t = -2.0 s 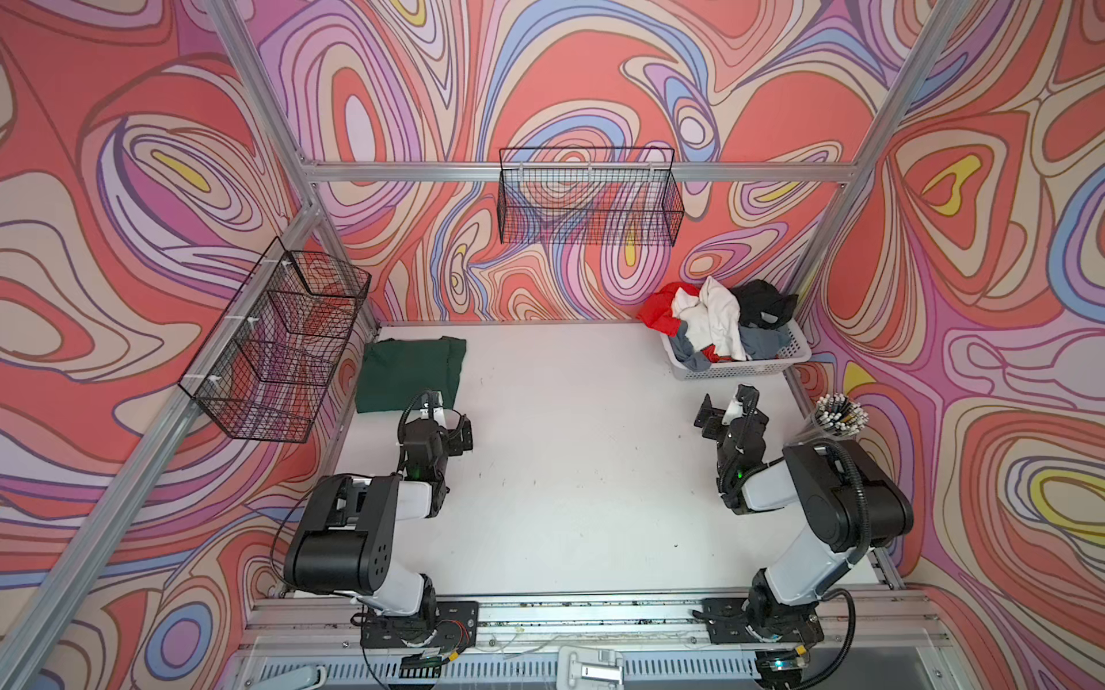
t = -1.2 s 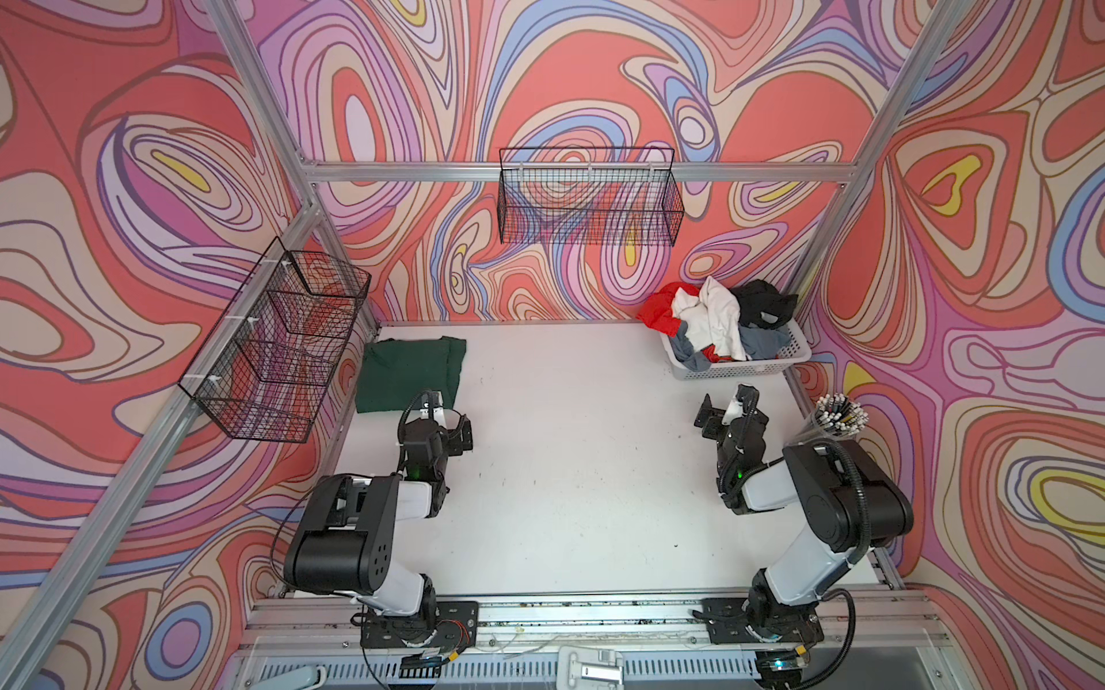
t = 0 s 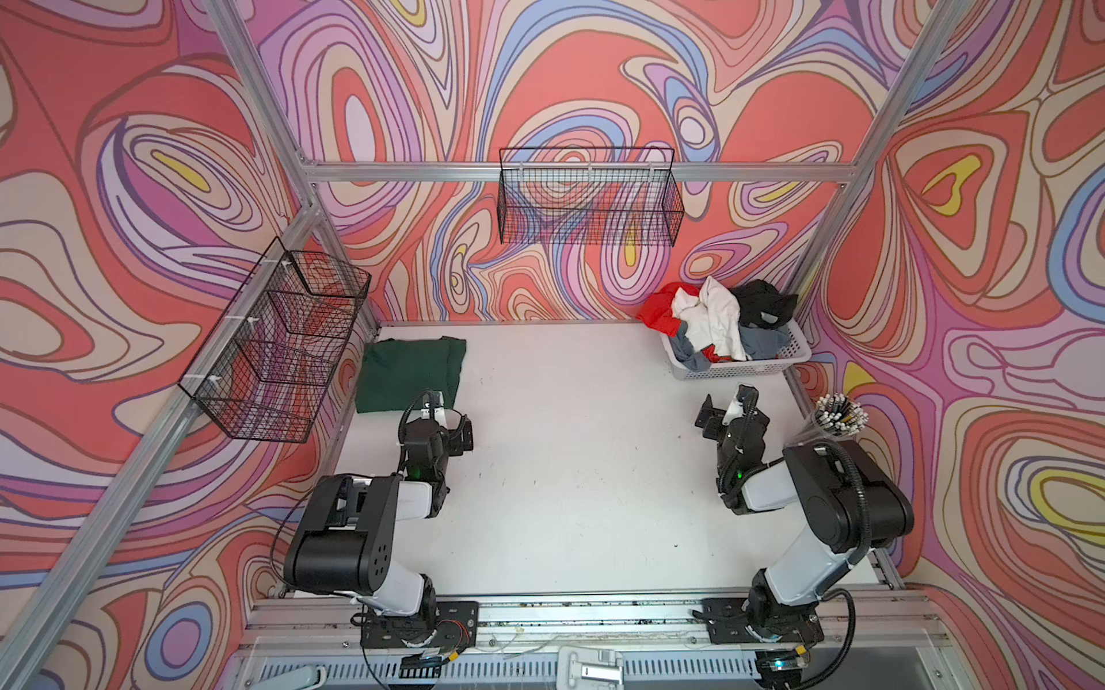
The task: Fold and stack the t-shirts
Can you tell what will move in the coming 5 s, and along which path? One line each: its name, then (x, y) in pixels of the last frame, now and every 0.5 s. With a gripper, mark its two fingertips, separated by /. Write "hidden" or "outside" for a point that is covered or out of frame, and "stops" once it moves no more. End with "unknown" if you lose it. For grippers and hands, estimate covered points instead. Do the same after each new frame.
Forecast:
white printed t-shirt: (711, 317) (711, 317) (711, 317) (711, 317) (711, 317) (711, 317) (712, 316) (717, 310) (693, 316) (672, 317) (661, 319)
robot's left gripper: (424, 419)/(466, 417) (427, 407)/(472, 406) (453, 386)/(497, 387) (500, 405)/(539, 410) (500, 407)/(539, 412) (504, 410)/(542, 414) (510, 411)/(548, 416) (510, 414)/(548, 418) (515, 412)/(552, 416) (514, 410)/(552, 414) (535, 398)/(572, 405)
robot's right gripper: (707, 397)/(746, 405) (707, 396)/(748, 404) (707, 314)/(747, 327) (692, 315)/(729, 323) (712, 314)/(743, 320) (717, 327)/(727, 329) (726, 324)/(726, 324) (749, 282)/(749, 282) (706, 264)/(706, 264) (671, 267)/(671, 267) (663, 261)/(663, 261)

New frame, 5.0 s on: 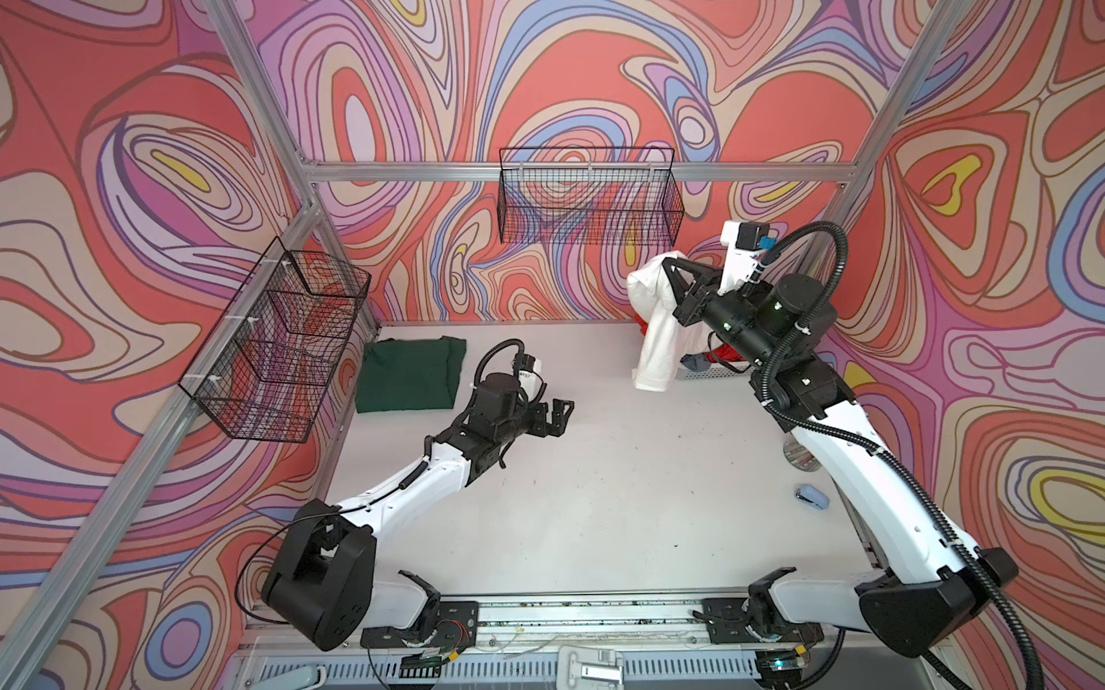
white printed t-shirt: (661, 319) (654, 324) (649, 333) (645, 340) (621, 355) (593, 373) (565, 390) (544, 411) (528, 428) stops
robot's left gripper: (535, 398)/(573, 405) (605, 365)/(638, 385) (641, 343)/(660, 352) (638, 343)/(638, 343) (561, 311)/(562, 311) (526, 316)/(527, 316) (495, 322)/(496, 322) (479, 324)/(480, 324) (481, 327)/(482, 327) (480, 332)/(481, 332) (477, 337)/(478, 336)
robot's right gripper: (663, 261)/(663, 261) (656, 271)/(656, 271) (653, 282)/(653, 282) (657, 296)/(660, 296) (662, 321)/(701, 328) (670, 347)/(712, 357) (653, 378)/(693, 386) (611, 412)/(643, 416) (571, 445)/(582, 445) (562, 445)/(569, 444) (568, 442)/(568, 442)

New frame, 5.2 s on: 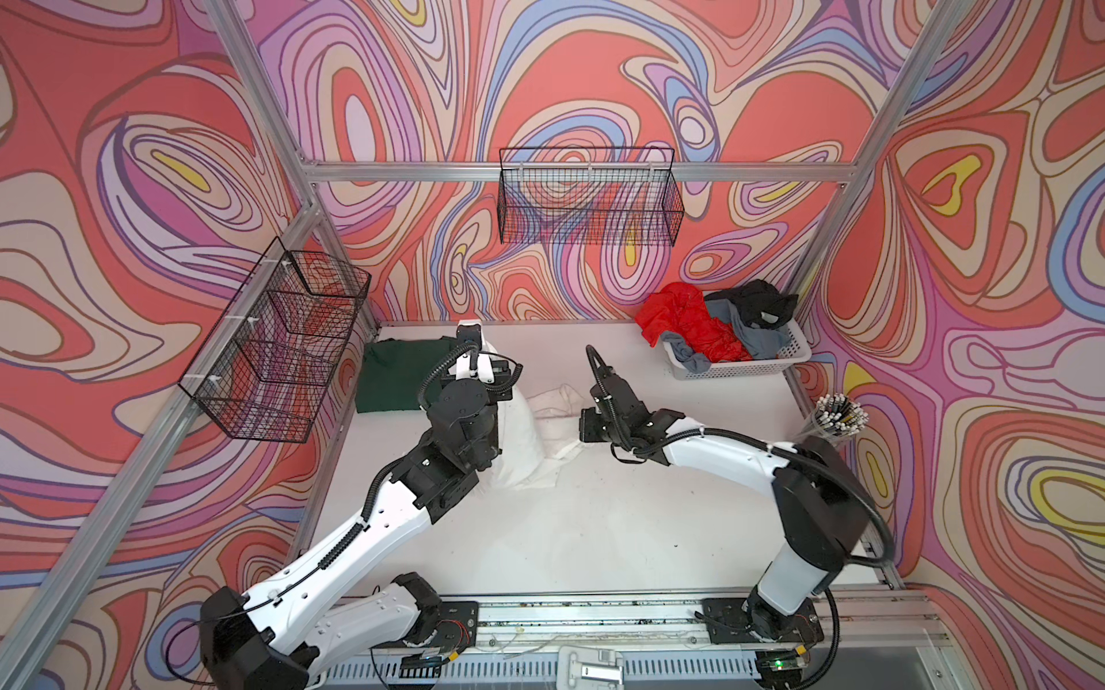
white printed t-shirt: (530, 431) (566, 429) (581, 434) (572, 445) (574, 442) (578, 440) (579, 440) (586, 440) (604, 422) (595, 423) (574, 382)
robot's left gripper: (479, 340)/(480, 340) (467, 359)/(468, 359) (456, 423)/(457, 423) (461, 419)/(465, 418) (454, 408)/(498, 397) (483, 486)/(518, 480) (497, 504)/(523, 499) (513, 495)/(514, 495) (491, 389)/(492, 389) (421, 392)/(422, 391) (485, 281)/(485, 281)
robot's right gripper: (583, 420)/(583, 420) (655, 327)/(655, 327) (646, 292)/(646, 292) (656, 305)/(656, 305) (658, 317)/(658, 317) (656, 326)/(656, 326) (662, 335)/(662, 335) (671, 343)/(671, 343) (719, 304)/(719, 304) (772, 294)/(772, 294) (654, 248)/(654, 248)

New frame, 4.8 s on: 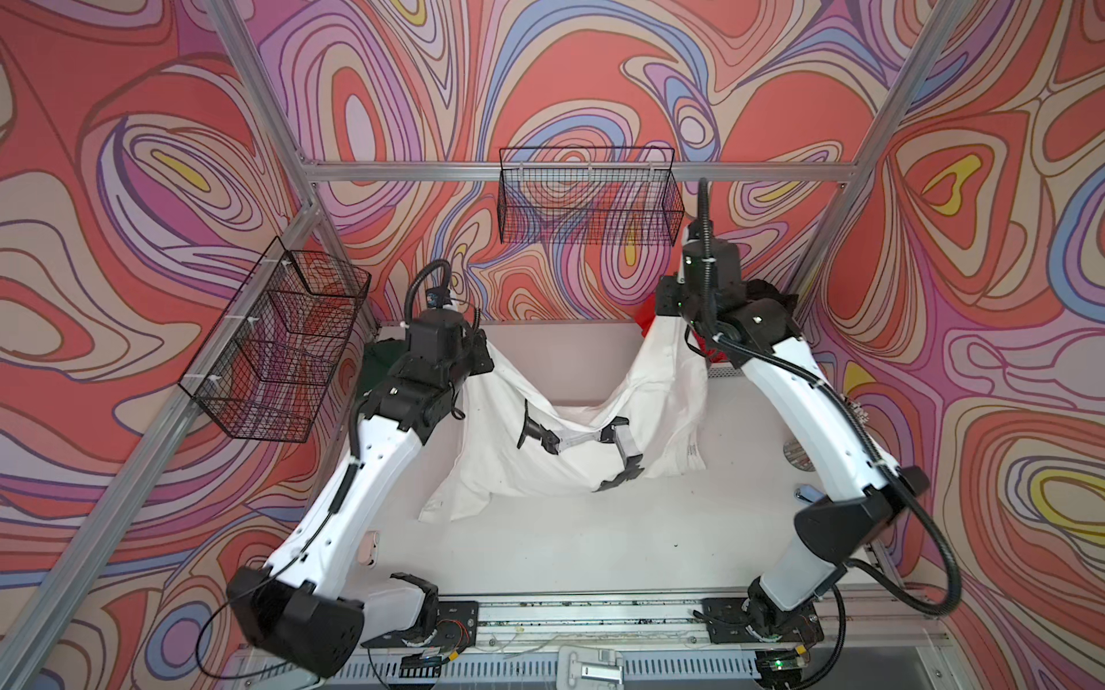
white printed t-shirt: (573, 433) (581, 336) (598, 374) (574, 455) (571, 459) (568, 455) (566, 447) stops
robot's left gripper: (475, 338)/(476, 337) (470, 264)/(471, 264) (417, 317)/(418, 317) (468, 340)/(469, 339) (476, 367)/(477, 366) (468, 346)/(469, 346) (467, 334)/(467, 334) (447, 350)/(477, 330) (433, 409)/(471, 390) (434, 471)/(469, 452) (446, 482)/(459, 474)
robot's right gripper: (672, 280)/(672, 280) (713, 232)/(713, 232) (816, 210)/(816, 210) (684, 253)/(684, 253) (647, 313)/(647, 313) (646, 312)/(646, 312) (660, 307)/(660, 307) (640, 333)/(674, 339) (674, 383)/(712, 395) (677, 460)/(707, 473) (675, 457)/(701, 469)

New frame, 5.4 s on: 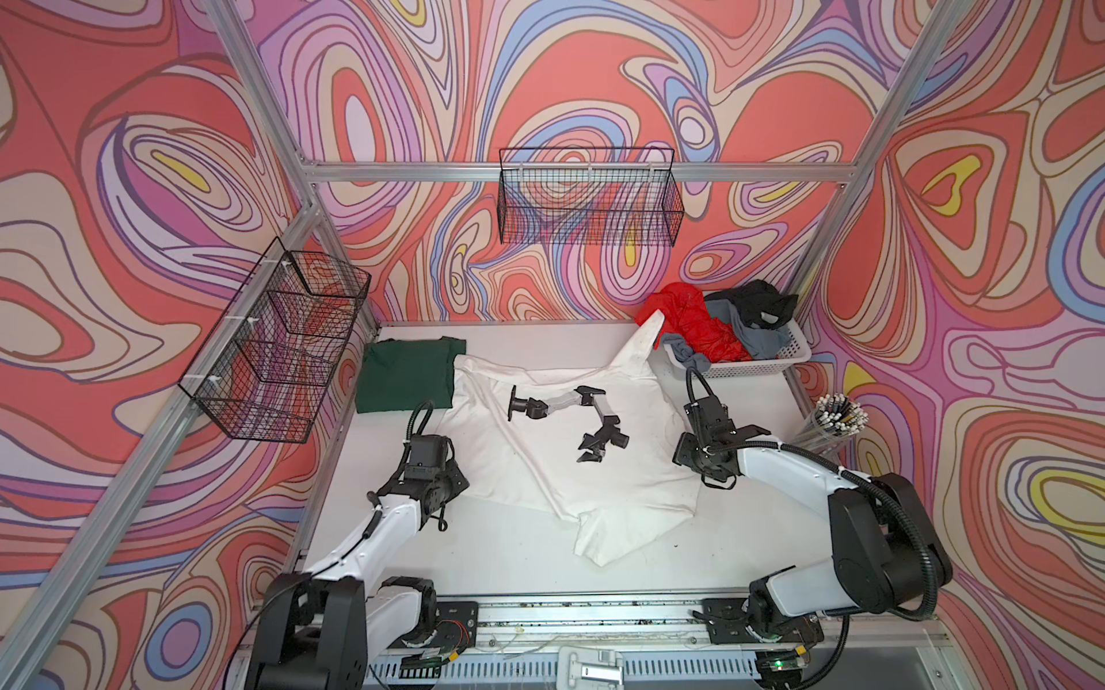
robot's left gripper: (451, 482)/(451, 481) (420, 503)/(421, 502) (401, 495)/(428, 474) (447, 453)/(478, 439) (461, 438)/(493, 426) (465, 435)/(497, 423) stops
robot's right gripper: (680, 455)/(706, 465) (684, 448)/(710, 457) (678, 431)/(705, 440) (655, 412)/(672, 417) (650, 393)/(665, 397) (659, 388)/(659, 388) (650, 394)/(661, 396) (648, 395)/(660, 398) (649, 398)/(654, 399) (657, 397)/(657, 397) (679, 402)/(679, 402)

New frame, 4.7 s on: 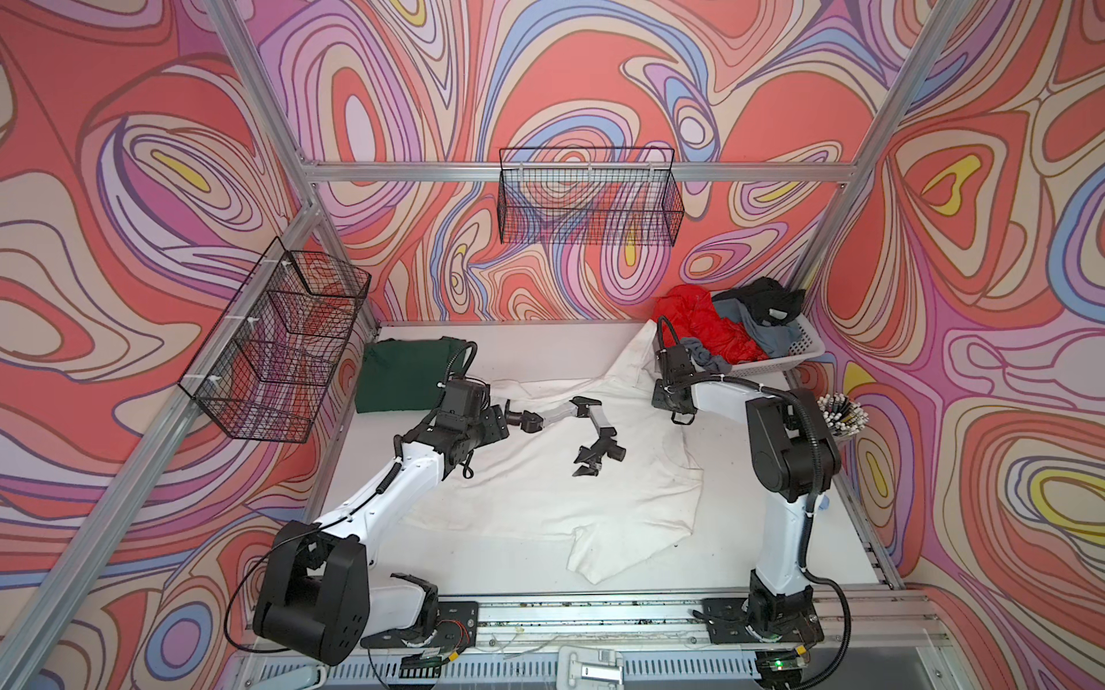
robot's left gripper: (469, 430)/(502, 419) (467, 429)/(501, 419) (457, 413)/(490, 400) (467, 384)/(496, 373) (476, 379)/(503, 369) stops
robot's right gripper: (672, 400)/(672, 400) (674, 404)/(690, 407) (658, 373)/(682, 377) (640, 352)/(664, 356) (632, 358)/(651, 361) (635, 388)/(647, 391) (630, 372)/(642, 374) (633, 372)/(644, 374) (632, 379)/(642, 381) (636, 378)/(636, 378) (644, 363)/(644, 363)

